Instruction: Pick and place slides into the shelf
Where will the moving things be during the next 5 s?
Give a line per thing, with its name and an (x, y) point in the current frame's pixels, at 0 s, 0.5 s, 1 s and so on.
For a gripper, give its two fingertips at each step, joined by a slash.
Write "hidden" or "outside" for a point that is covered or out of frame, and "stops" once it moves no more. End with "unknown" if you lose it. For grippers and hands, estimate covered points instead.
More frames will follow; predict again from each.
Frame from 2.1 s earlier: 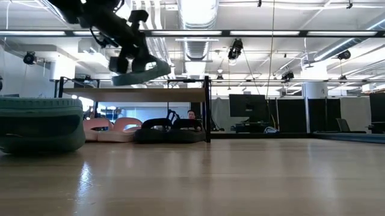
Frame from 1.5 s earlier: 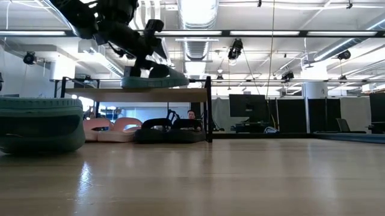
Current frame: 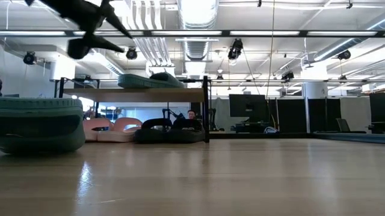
green slide sandal: (37, 125) (37, 125) (37, 125) (62, 130) (87, 134) (112, 139) (112, 139) (112, 139) (111, 139) (109, 138) (108, 135)
robot's left gripper: (124, 44)/(130, 33) (38, 49)/(35, 30) outside (45, 130)/(46, 129) (105, 102)/(105, 93) (77, 98)/(69, 83) outside outside (39, 115)/(23, 81) (63, 154)/(63, 138) (43, 119)/(49, 121)
robot's right gripper: outside outside outside outside outside outside/(238, 7) (192, 23)/(210, 52) (195, 35)/(211, 63) (196, 38)/(211, 65) (203, 34)/(217, 64) (201, 38)/(215, 66)

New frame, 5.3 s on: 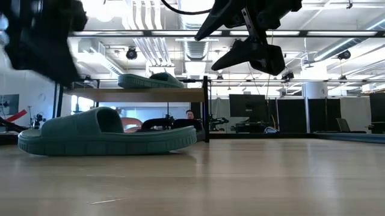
green slide sandal: (107, 134) (80, 135) (49, 135) (27, 134) (29, 134) (40, 134) (41, 130) (16, 123) (20, 130) stops
robot's left gripper: (72, 88)/(77, 80) (121, 103)/(124, 98) (28, 126)/(18, 126) outside outside outside (53, 78)/(60, 68) (3, 122)/(2, 119) outside (20, 65)/(2, 64) (16, 67)/outside
robot's right gripper: (198, 42)/(213, 68) (193, 50)/(208, 73) (193, 51)/(208, 73) (195, 55)/(210, 76) (198, 59)/(212, 79) (199, 60)/(213, 80) (198, 61)/(213, 80) (197, 63)/(212, 81) (198, 63)/(212, 81) (201, 67)/(216, 84) (213, 81)/(228, 96)

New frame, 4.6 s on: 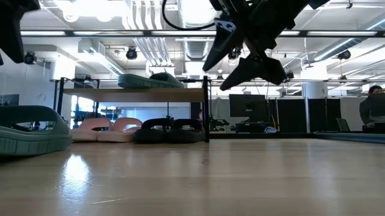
green slide sandal: (22, 132) (22, 132) (23, 131) (23, 131) (31, 95) (58, 40) (98, 40) (114, 58) (119, 67) (121, 74) (123, 78)
robot's left gripper: (18, 62)/outside (16, 70)/outside (26, 99)/(16, 114) (34, 117)/(29, 131) (38, 110)/(38, 110) (84, 37)/(84, 37) (108, 29)/(108, 29) (122, 43)/(122, 43) (133, 63)/(133, 63) (134, 74)/(134, 74) (135, 74)/(135, 74)
robot's right gripper: (205, 71)/(219, 88) (214, 83)/(229, 98) (222, 87)/(235, 101) (222, 86)/(235, 101) (220, 86)/(235, 101) (215, 80)/(229, 96) (212, 81)/(227, 96) stops

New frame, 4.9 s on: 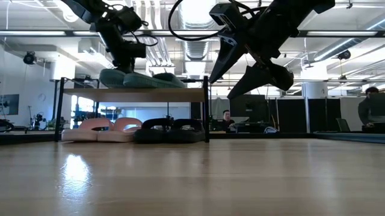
robot's left gripper: (134, 74)/(134, 74) (134, 75)/(134, 75) (134, 75)/(134, 75) (135, 75)/(135, 75) (135, 75)/(135, 75) (138, 75)/(138, 75) (138, 75)/(138, 75) (133, 76)/(133, 76) (134, 76)/(135, 77) (130, 71)/(130, 75) (120, 56)/(123, 58)
robot's right gripper: (212, 84)/(228, 98) (210, 84)/(226, 97) (181, 60)/(190, 71) (190, 60)/(190, 60) (184, 73)/(184, 73) (179, 82)/(179, 82) stops

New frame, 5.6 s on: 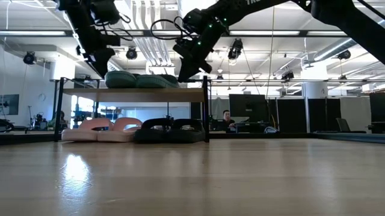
robot's left gripper: (105, 71)/(106, 72) (112, 76)/(113, 76) (105, 52)/(106, 53) (123, 29)/(123, 25) (114, 17)/(114, 15) (99, 33)/(99, 32) outside outside outside outside outside
robot's right gripper: (178, 82)/(178, 82) (177, 81)/(177, 81) (176, 78)/(177, 78) (172, 58)/(172, 59) (180, 29)/(180, 30) (235, 33)/(235, 33) outside outside outside outside outside

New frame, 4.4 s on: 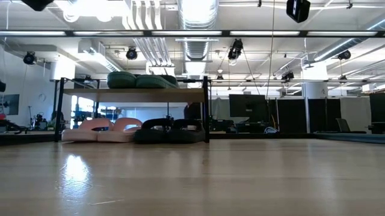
robot's left gripper: outside outside outside outside outside (51, 7)/(49, 6) (51, 44)/(50, 43) (51, 32)/(50, 30) (51, 35)/(50, 34) (89, 48)/(88, 47) (92, 45)/(91, 45)
robot's right gripper: outside outside outside outside outside (264, 6)/(264, 6) (264, 6)/(264, 6) (264, 6)/(264, 6) (265, 6)/(265, 6) (262, 2)/(262, 3) outside

